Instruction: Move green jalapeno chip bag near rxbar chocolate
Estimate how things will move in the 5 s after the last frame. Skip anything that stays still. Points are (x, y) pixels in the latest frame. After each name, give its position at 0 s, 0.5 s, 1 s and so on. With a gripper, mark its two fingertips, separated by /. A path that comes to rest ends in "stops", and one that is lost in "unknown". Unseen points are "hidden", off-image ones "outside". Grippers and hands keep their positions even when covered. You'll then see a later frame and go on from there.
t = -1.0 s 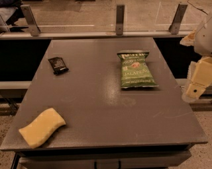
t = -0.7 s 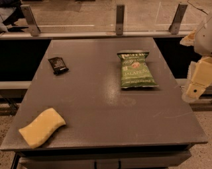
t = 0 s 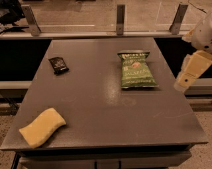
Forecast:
green jalapeno chip bag: (136, 70) (136, 70) (136, 70) (136, 70) (136, 70) (135, 67) (135, 63) (134, 56) (132, 48) (124, 39) (112, 40)
robot gripper with tan fingers: (179, 89)/(183, 38) (155, 80)/(172, 45) (139, 74)/(161, 48) (139, 76)/(161, 50) (141, 79)/(160, 55) (145, 75)/(152, 64) (148, 72)/(150, 68) (148, 63)/(149, 59) (147, 54)/(148, 50) (138, 45)/(139, 41) (125, 44)/(126, 40)

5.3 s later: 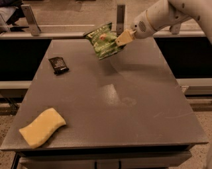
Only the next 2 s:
green jalapeno chip bag: (104, 41) (92, 48) (82, 51) (78, 54) (77, 55)
robot gripper with tan fingers: (117, 44)/(118, 40) (104, 49)/(105, 46) (94, 53)/(95, 50) (90, 54)/(91, 51) (87, 55)/(88, 51)

